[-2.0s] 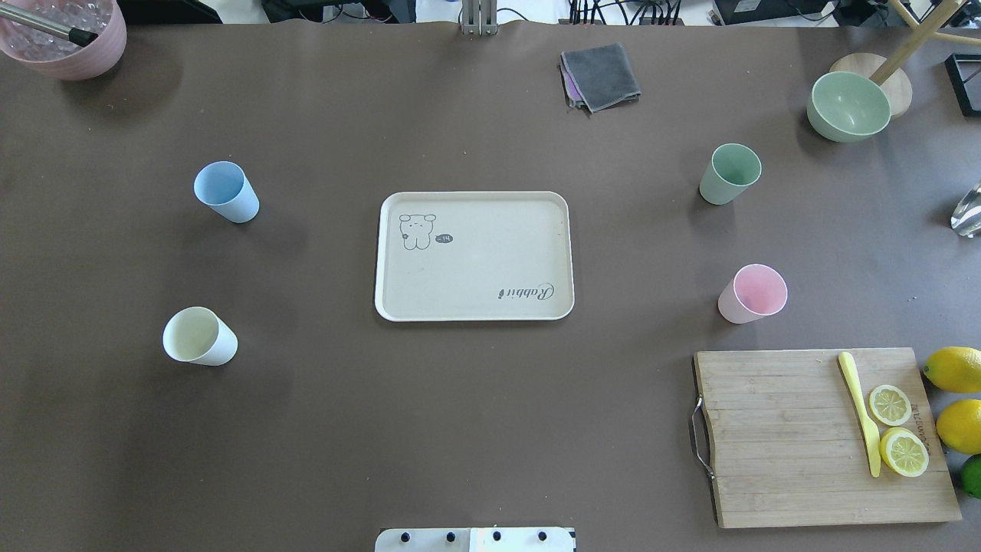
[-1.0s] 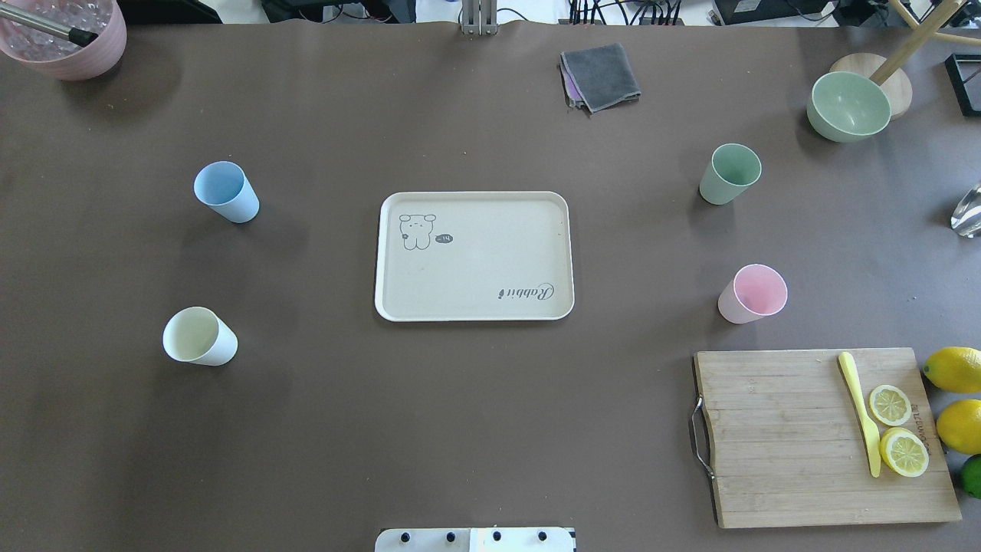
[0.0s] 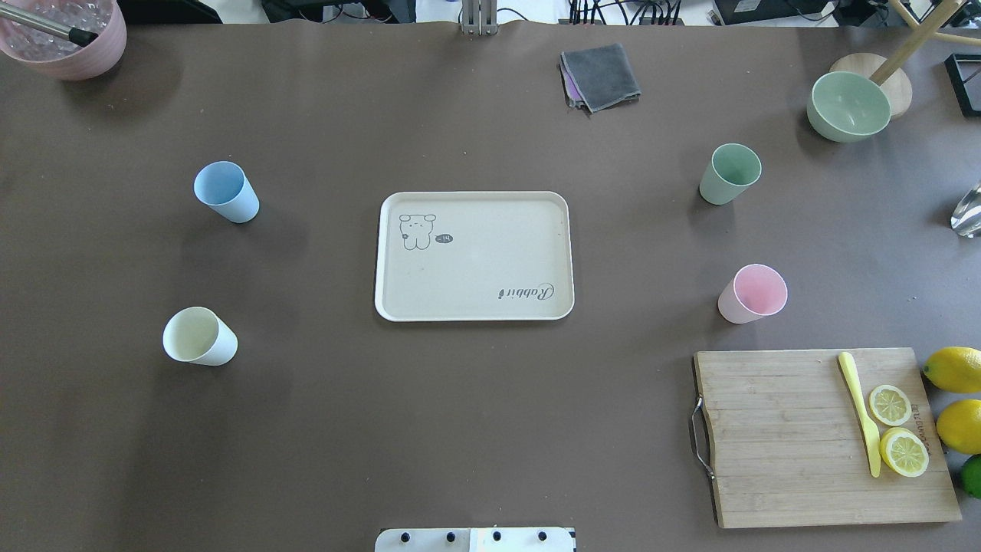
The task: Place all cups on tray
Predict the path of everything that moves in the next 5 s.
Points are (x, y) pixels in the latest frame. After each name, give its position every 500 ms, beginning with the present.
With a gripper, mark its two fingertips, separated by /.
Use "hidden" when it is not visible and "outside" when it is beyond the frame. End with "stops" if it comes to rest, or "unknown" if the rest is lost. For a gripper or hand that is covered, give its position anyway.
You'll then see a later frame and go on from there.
pink cup: (753, 293) (753, 293) (753, 293) (749, 292) (728, 285) (707, 278) (628, 249) (576, 246) (548, 255) (538, 255) (537, 255)
cream cup: (199, 336) (199, 336) (199, 336) (199, 336) (199, 336) (199, 336) (199, 336) (199, 336) (212, 329) (294, 282) (367, 257)
robot's left gripper: outside outside outside outside outside outside/(44, 262) (78, 309)/(132, 304) (143, 332)/(184, 330) (187, 325)/(192, 325) (261, 287)/(262, 287) (350, 251)/(351, 251)
robot's right gripper: outside (882, 235)/(931, 232) (779, 269)/(828, 267) (767, 285)/(805, 283) (772, 299)/(777, 299) (731, 281)/(732, 281) (649, 249)/(650, 250) (592, 246)/(593, 246) (568, 256)/(570, 256) (560, 255)/(561, 255) (553, 255)/(570, 255)

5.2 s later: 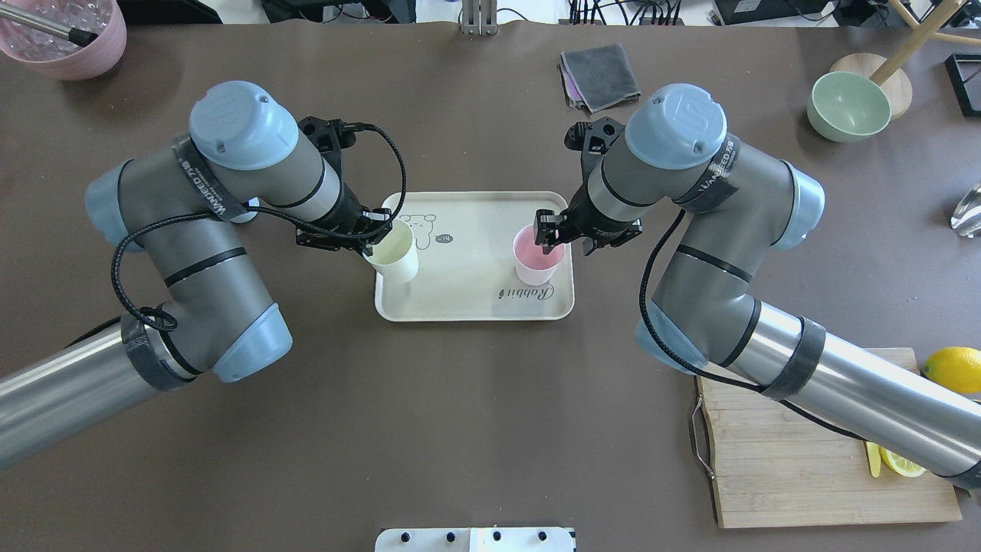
green cup: hidden (730, 173) (730, 173) (730, 173) (730, 173) (699, 176) (641, 182) (582, 187) (554, 204) (546, 213) (547, 215)
blue cup: (227, 192) hidden (227, 192) (227, 192) (227, 192) (227, 192) (227, 192) (227, 192) (226, 192) (270, 183) (341, 183)
robot's left gripper: (366, 249)/(367, 249) (381, 253)/(396, 251) (340, 222)/(395, 217) (283, 179)/(343, 178) (263, 172)/(323, 173) (171, 152)/(231, 164) (141, 165)/(195, 176) (160, 176)/(203, 182) (174, 187)/(207, 191) (231, 175)/(232, 175) (327, 178)/(328, 178)
robot's right gripper: (549, 247)/(583, 248) (618, 185)/(674, 189) (718, 149)/(773, 149) (749, 160)/(803, 159) (750, 174)/(793, 174) (747, 175)/(749, 175) (665, 161)/(666, 161) (595, 186)/(596, 186) (577, 207)/(578, 207) (565, 217)/(572, 218) (559, 182)/(607, 188)

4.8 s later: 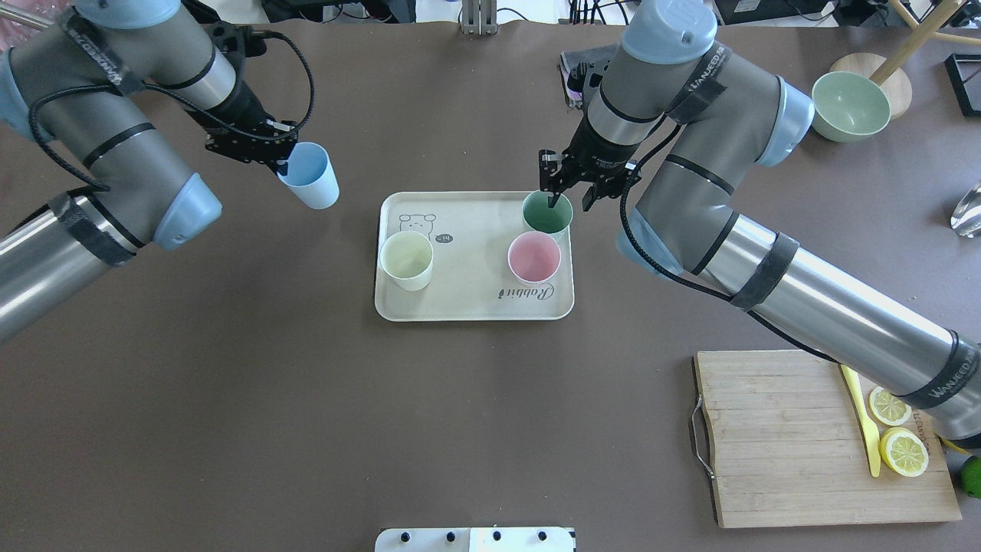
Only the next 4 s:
blue cup: (308, 175) (376, 192) (421, 205) stops
robot's left gripper: (280, 171)/(281, 171) (366, 189)/(367, 189) (397, 201)/(401, 201) (295, 163)/(345, 159) (128, 126)/(185, 132) outside outside outside outside
robot's right gripper: (555, 204)/(583, 207) (584, 168)/(639, 175) (617, 166)/(671, 170) (657, 141)/(712, 146) (777, 129)/(831, 125) (940, 154)/outside outside outside outside

